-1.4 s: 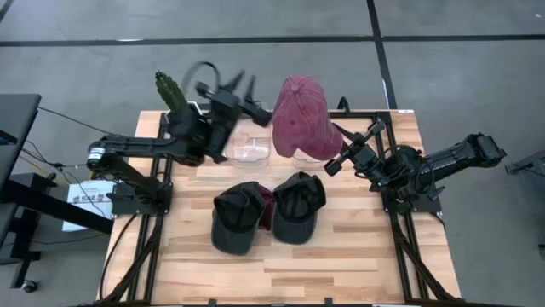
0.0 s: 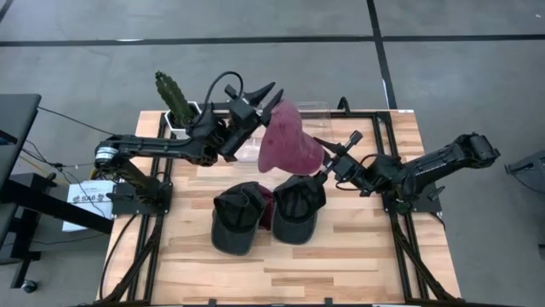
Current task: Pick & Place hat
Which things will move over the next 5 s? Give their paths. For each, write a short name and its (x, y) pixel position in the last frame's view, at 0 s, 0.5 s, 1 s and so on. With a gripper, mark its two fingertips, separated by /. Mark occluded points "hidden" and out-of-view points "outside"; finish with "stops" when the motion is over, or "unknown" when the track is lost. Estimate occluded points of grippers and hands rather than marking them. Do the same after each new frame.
maroon baseball cap: (288, 142) (286, 142) (287, 140) (287, 138) (287, 138) (287, 143) (284, 150) (289, 135) (290, 116) (296, 104) (309, 93)
robot's left gripper: (275, 83)/(282, 89) (276, 79)/(283, 86) (277, 78)/(283, 85) (279, 80)/(285, 87) (276, 86)/(283, 92) (279, 93)/(285, 100) (284, 95)/(289, 103) (286, 93)/(291, 101) (268, 59)/(275, 65) (265, 56)/(272, 60) (256, 55)/(264, 59)
robot's right gripper: (312, 138)/(312, 138) (311, 135)/(311, 135) (312, 133)/(312, 133) (312, 133)/(312, 133) (312, 133)/(312, 133) (311, 136)/(311, 136) (306, 142)/(306, 142) (313, 126)/(313, 126) (309, 121)/(309, 121) (313, 115)/(313, 115) (330, 106)/(330, 106)

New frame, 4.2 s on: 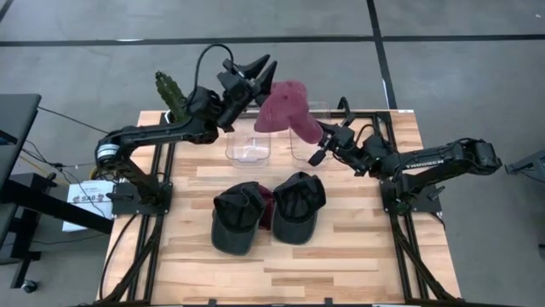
maroon baseball cap: (289, 110) (301, 99) (318, 106) (327, 135) (316, 156) (305, 177) (297, 198) (293, 211) (295, 215) (296, 218) (300, 220)
robot's left gripper: (270, 57)/(276, 63) (260, 54)/(268, 58) (264, 73)/(271, 78) (266, 127)/(268, 134) (252, 160)/(253, 166) (250, 173)/(250, 180) (257, 183)/(257, 190) stops
robot's right gripper: (309, 119)/(309, 119) (318, 112)/(318, 112) (338, 113)/(338, 113) (346, 144)/(346, 144) (333, 168)/(333, 168) (324, 174)/(324, 174) (317, 187)/(317, 187) (313, 197)/(313, 195) (315, 206)/(315, 200) (318, 214)/(317, 204) (320, 218)/(318, 205)

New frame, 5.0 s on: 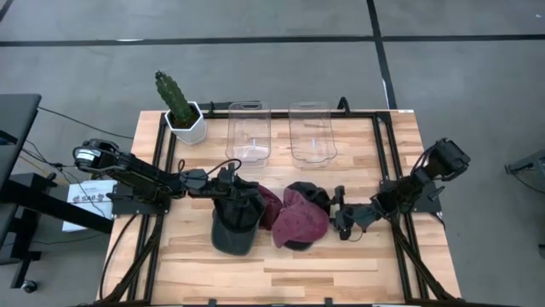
maroon baseball cap: (300, 220) (300, 220) (300, 219) (299, 219) (299, 219) (299, 219) (300, 220) (303, 226) (305, 232) stops
robot's right gripper: (320, 218)/(318, 205) (323, 219)/(321, 207) (327, 220)/(324, 208) (333, 225)/(329, 212) (332, 219)/(328, 206) (305, 198)/(299, 185) (299, 196)/(291, 186) (306, 213)/(297, 205) (311, 221)/(300, 213) (304, 228)/(293, 220) (296, 228)/(285, 220)

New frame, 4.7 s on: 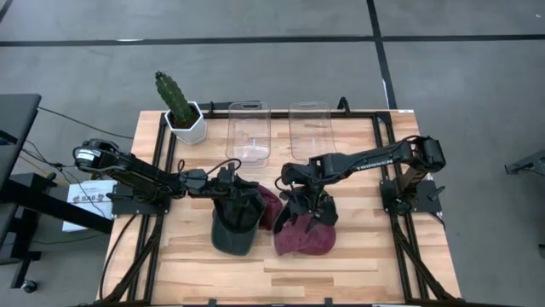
maroon baseball cap: (305, 232) (309, 237) (313, 241) stops
robot's left gripper: (257, 186)/(257, 193) (257, 186)/(257, 193) (257, 186)/(257, 193) (257, 186)/(257, 193) (256, 198)/(255, 205) stops
robot's right gripper: (304, 233)/(292, 225) (302, 236)/(291, 230) (315, 242)/(305, 238) (322, 238)/(310, 233) (320, 232)/(306, 224) (301, 237)/(290, 228) (294, 247)/(284, 239) (296, 250)/(285, 244) (295, 250)/(284, 243) (297, 250)/(285, 244) (295, 248)/(292, 246)

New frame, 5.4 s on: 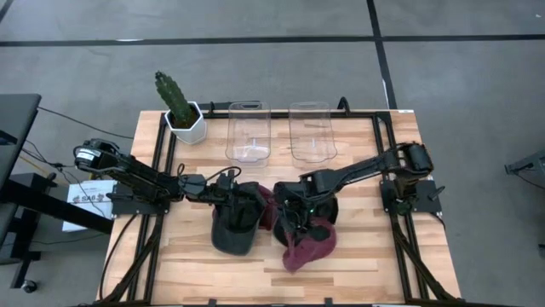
maroon baseball cap: (309, 243) (300, 225) (302, 207) (298, 180) (302, 134) (307, 117) (307, 116) (307, 118) stops
robot's left gripper: (255, 195)/(255, 201) (255, 195)/(255, 201) (258, 185)/(258, 192) (263, 176)/(264, 183) stops
robot's right gripper: (294, 246)/(294, 246) (301, 224)/(301, 223) (305, 209)/(305, 209) (297, 173)/(297, 173) (304, 106)/(304, 106) (306, 93)/(306, 93) (298, 96)/(298, 96) (306, 101)/(306, 101) (307, 105)/(311, 102) (315, 100)/(325, 93) (315, 110)/(324, 100)

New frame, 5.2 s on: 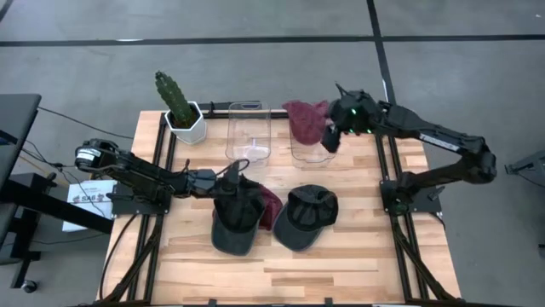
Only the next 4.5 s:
maroon baseball cap: (251, 209) (251, 209) (251, 209) (251, 209) (251, 209) (251, 208) (253, 220) (256, 228) (266, 209) (276, 198)
black baseball cap: (237, 217) (237, 217) (237, 217) (237, 217) (237, 217) (237, 217) (237, 224) (236, 232) (232, 236) (232, 236)
robot's left gripper: (262, 187)/(263, 193) (258, 216)/(257, 223) (266, 221)/(266, 228) (264, 256)/(260, 263) (244, 283)/(238, 291) (249, 275)/(244, 283) (249, 275)/(244, 283) (249, 274)/(244, 283) (253, 264)/(250, 273) (265, 215)/(266, 223)
robot's right gripper: (318, 127)/(324, 117) (315, 167)/(318, 156) (319, 219)/(315, 205) (292, 237)/(289, 224) (270, 247)/(267, 233) (260, 234)/(259, 221) (261, 234)/(261, 233) (263, 222)/(263, 222) (274, 209)/(274, 209) (283, 197)/(283, 197)

